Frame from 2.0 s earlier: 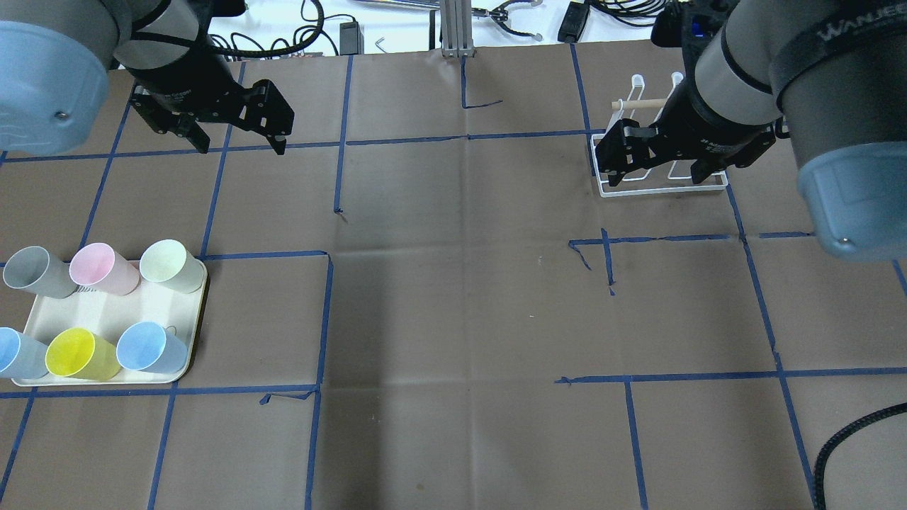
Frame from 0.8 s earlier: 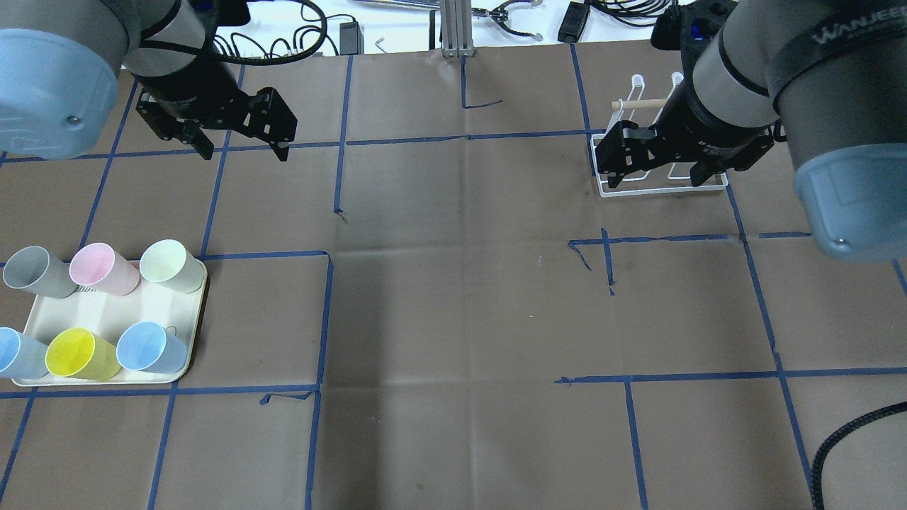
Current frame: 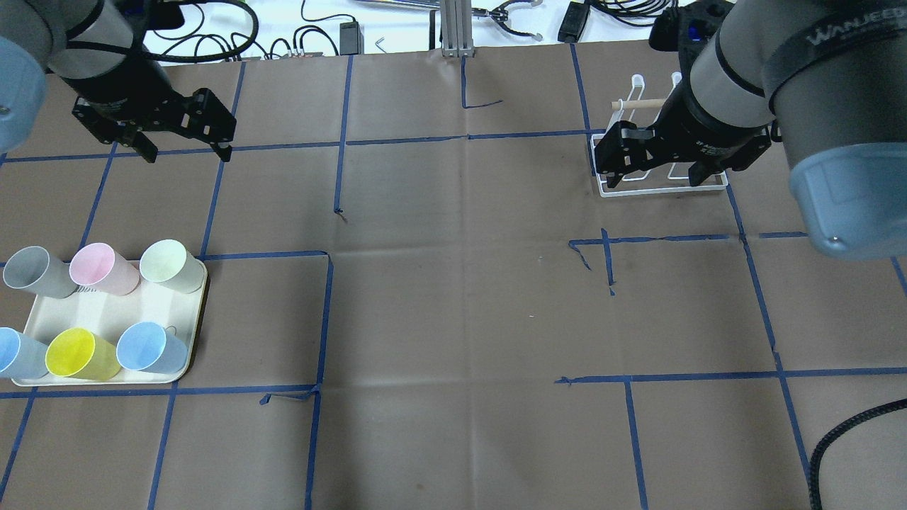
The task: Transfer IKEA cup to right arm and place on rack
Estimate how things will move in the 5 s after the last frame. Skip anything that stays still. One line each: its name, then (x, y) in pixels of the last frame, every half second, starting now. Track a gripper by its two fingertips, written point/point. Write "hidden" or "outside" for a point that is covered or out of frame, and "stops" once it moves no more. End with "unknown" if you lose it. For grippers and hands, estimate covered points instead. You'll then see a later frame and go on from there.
white cup: (173, 266) (173, 266) (173, 266) (173, 266) (173, 267) (173, 269) (168, 263) (157, 247) (150, 203) (146, 145) (201, 97)
robot's left gripper: (160, 159)/(228, 157) (95, 181)/(160, 179) (116, 215)/(174, 213) (148, 241)/(199, 240) (156, 262)/(206, 259) (152, 266)/(198, 263) (169, 263)/(185, 262) (169, 238)/(170, 238) (124, 194)/(126, 194) (135, 142)/(136, 141) (227, 67)/(228, 67)
robot's right gripper: (612, 180)/(688, 180) (613, 182)/(688, 181) (612, 183)/(687, 182) (611, 183)/(686, 183) (610, 184)/(684, 184) (610, 184)/(684, 184) (610, 184)/(684, 184) (607, 183)/(681, 185) (565, 148)/(628, 178) (539, 131)/(574, 186) (523, 138)/(544, 199)

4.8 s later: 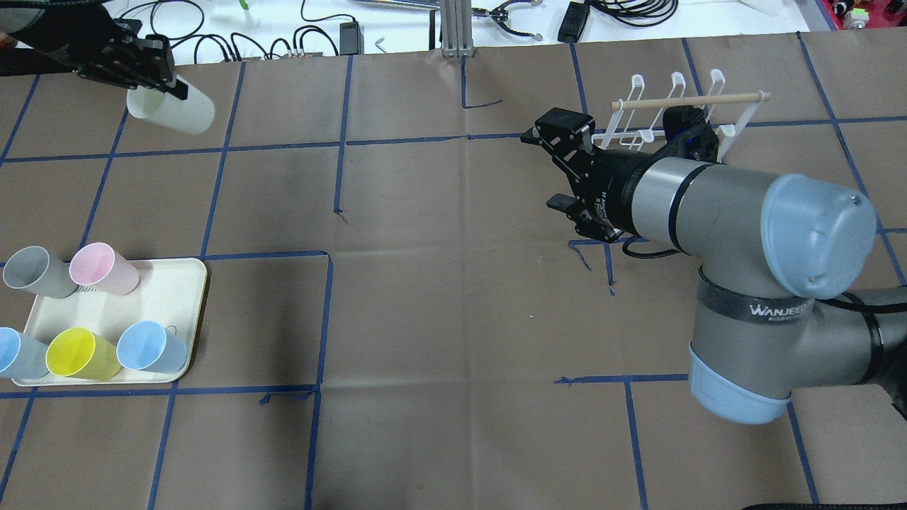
white cup: (172, 106) (239, 86) (307, 65) (372, 69) (408, 94) (421, 106) stops
robot's left gripper: (183, 94)/(185, 94) (265, 47)/(266, 47) (313, 43)/(314, 43) (369, 74)/(370, 75) (411, 112)/(412, 113) (419, 122)/(420, 123) stops
robot's right gripper: (529, 137)/(553, 196) (521, 139)/(538, 200) (514, 143)/(529, 201) (507, 134)/(521, 191) (508, 109)/(515, 169) (490, 96)/(495, 159) (474, 98)/(478, 162) (455, 85)/(460, 149) (438, 73)/(444, 137) (431, 71)/(437, 134) (428, 76)/(434, 135)

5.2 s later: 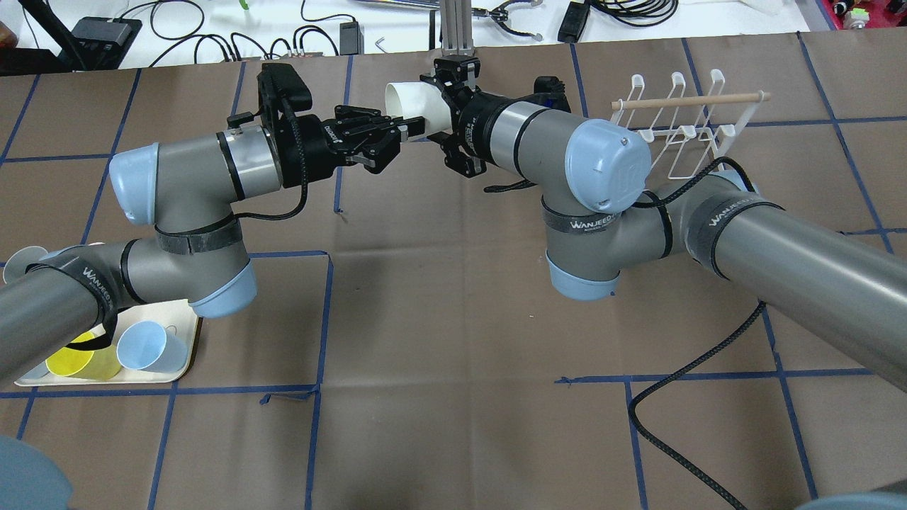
white cup: (421, 108) (418, 110) (418, 110) (419, 107) (492, 65) (555, 49) (611, 42) (639, 45) (637, 59) (636, 62) (633, 94)
robot's left gripper: (420, 123)/(421, 124) (420, 121)/(422, 123) (411, 112)/(423, 124) (375, 91)/(406, 121) (334, 77)/(368, 102) (299, 45)/(342, 52) (260, 62)/(316, 64) (214, 144)/(279, 142) (191, 179)/(263, 172) (146, 231)/(216, 225) (83, 295)/(147, 291)
robot's right gripper: (427, 80)/(432, 133) (424, 84)/(429, 129) (424, 83)/(429, 128) (427, 77)/(432, 122) (486, 34)/(502, 74) (547, 12)/(578, 31) (594, 20)/(632, 16) (619, 34)/(655, 23) (617, 46)/(652, 35) (615, 50)/(652, 39) (612, 49)/(661, 34)

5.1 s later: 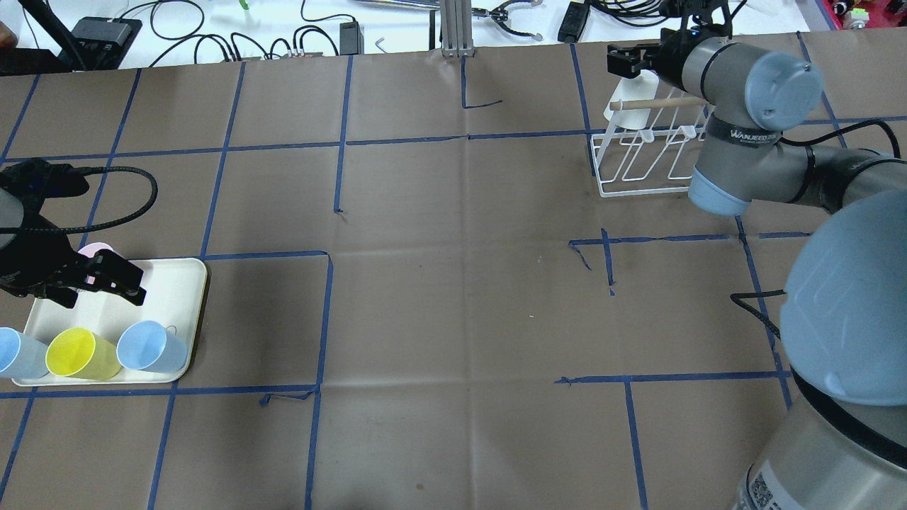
light blue cup: (152, 348) (152, 348) (152, 348) (152, 348) (136, 333) (118, 315) (101, 298) (120, 202) (163, 107) (229, 39) (276, 32)
robot's left gripper: (79, 300)/(143, 297) (94, 320)/(154, 317) (130, 337)/(184, 334) (142, 347)/(192, 343) (160, 349)/(181, 347) (155, 333)/(156, 333) (99, 269)/(101, 269) (96, 194)/(98, 194) (162, 101)/(163, 101) (225, 32)/(226, 32) (284, 43)/(285, 44)
robot's right gripper: (612, 48)/(661, 34) (602, 34)/(652, 26) (571, 11)/(617, 26) (566, 7)/(598, 49) (529, 19)/(542, 78) (527, 33)/(523, 97) stops

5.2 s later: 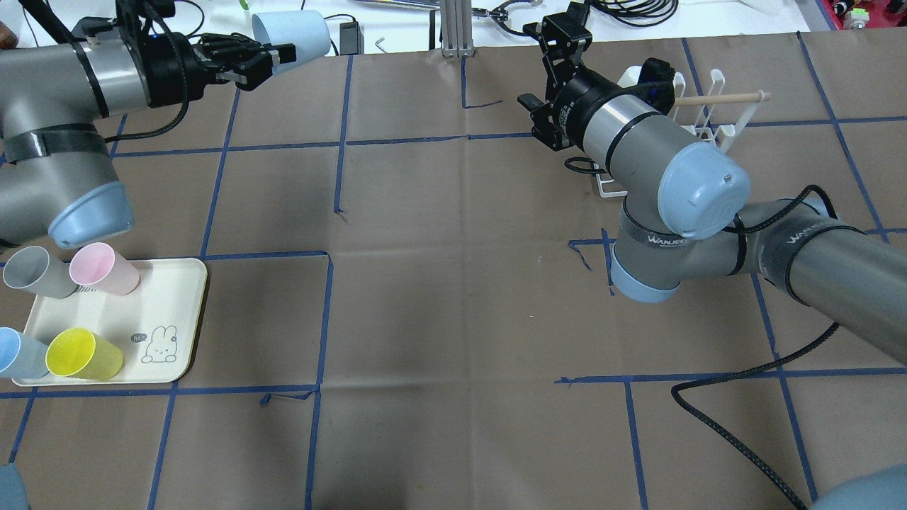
light blue cup: (292, 38) (338, 55) (382, 79) (398, 88) stops
robot's left gripper: (302, 61)/(303, 61) (359, 83)/(360, 84) (387, 105)/(388, 106) (397, 111)/(398, 112) (398, 111)/(399, 112) (398, 111)/(399, 112) (398, 111)/(399, 112) (398, 111)/(399, 112) (398, 111)/(399, 112) stops
robot's right gripper: (530, 29)/(524, 93) (529, 31)/(524, 95) (529, 35)/(524, 98) (498, 56)/(497, 117) (465, 60)/(468, 121) (440, 60)/(445, 120) (427, 55)/(432, 116) (416, 52)/(421, 112) (410, 51)/(415, 111) (405, 57)/(410, 102) (403, 58)/(408, 102)

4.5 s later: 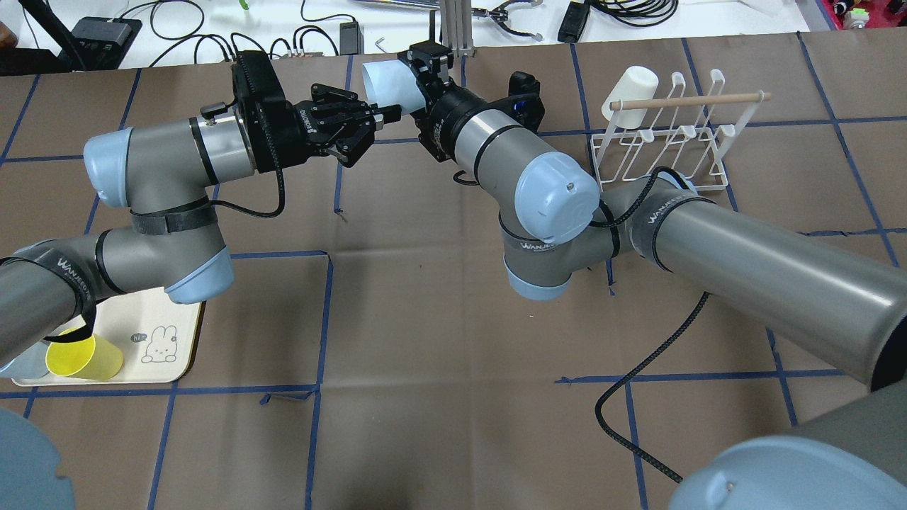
light blue cup: (398, 86) (398, 87) (398, 88) (398, 87) (423, 76) (467, 69) (514, 63) (562, 57) (639, 47) (693, 36) (715, 36)
robot's left gripper: (398, 110)/(399, 111) (396, 104)/(399, 109) (380, 89)/(400, 120) (325, 75)/(354, 114) (256, 60)/(291, 90) (219, 28)/(264, 48) (188, 31)/(241, 40) (158, 106)/(220, 109) (166, 153)/(235, 157) (187, 164)/(257, 170) (201, 170)/(270, 173)
robot's right gripper: (405, 57)/(410, 102) (403, 58)/(408, 102) (403, 58)/(408, 102) (404, 57)/(409, 101) (424, 49)/(427, 93) (466, 28)/(471, 72) (513, 21)/(533, 52) (553, 31)/(585, 42) (627, 31)/(663, 30) (675, 18)/(712, 10) (700, 16)/(736, 10)

